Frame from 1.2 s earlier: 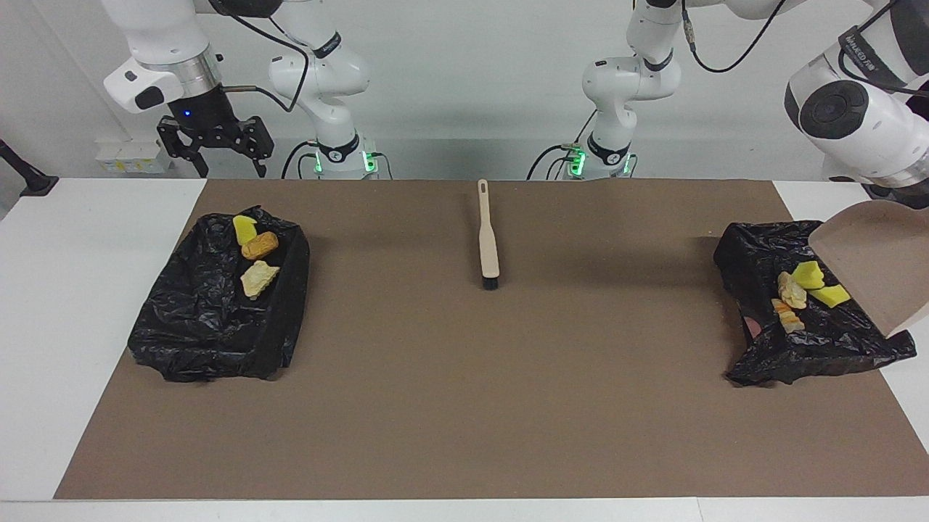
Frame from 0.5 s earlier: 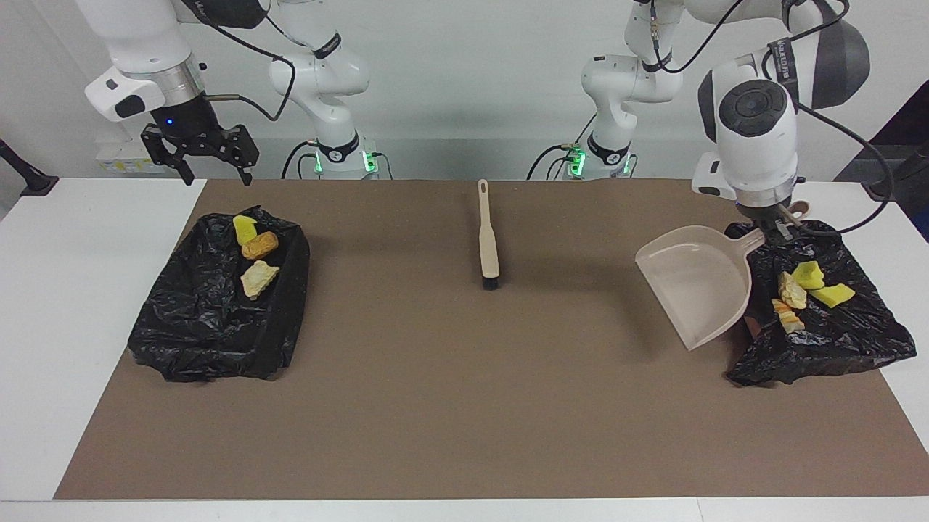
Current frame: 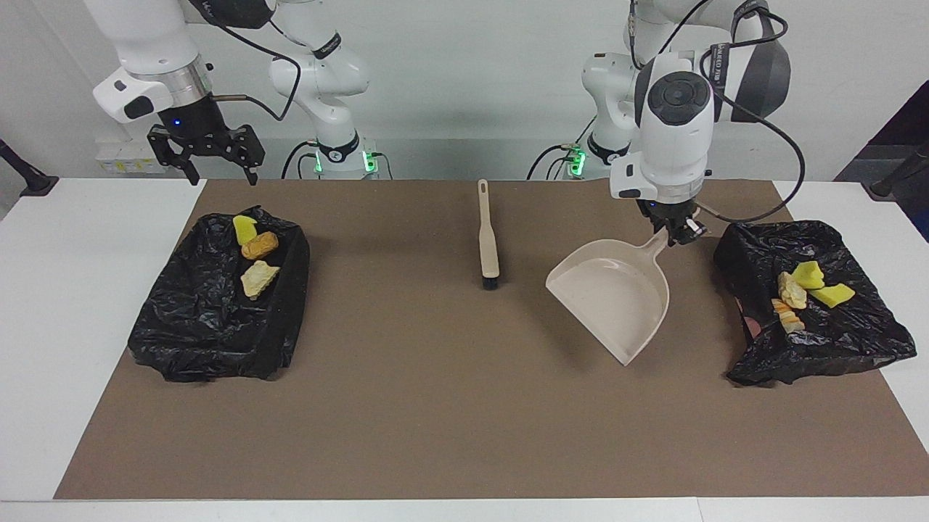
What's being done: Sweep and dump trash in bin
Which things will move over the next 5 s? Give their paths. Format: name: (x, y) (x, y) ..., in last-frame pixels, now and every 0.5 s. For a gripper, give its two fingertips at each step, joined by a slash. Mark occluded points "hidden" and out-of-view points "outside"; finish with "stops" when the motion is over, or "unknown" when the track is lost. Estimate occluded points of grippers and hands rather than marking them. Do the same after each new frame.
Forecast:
beige dustpan: (614, 293) (537, 319) (503, 351) (492, 357) (485, 357) stops
robot's left gripper: (661, 233)/(673, 242) (563, 252)/(577, 258) (514, 283)/(528, 287) (488, 298)/(502, 300) (483, 294)/(519, 297) (564, 308)/(608, 309) (645, 290)/(692, 294) (710, 248)/(759, 251) (718, 195)/(768, 199) (711, 192)/(759, 195) (710, 191)/(759, 195)
robot's right gripper: (198, 182)/(252, 182) (182, 171)/(235, 172) (182, 167)/(236, 168) (183, 167)/(236, 168) (183, 167)/(236, 167) (186, 167)/(240, 167) stops

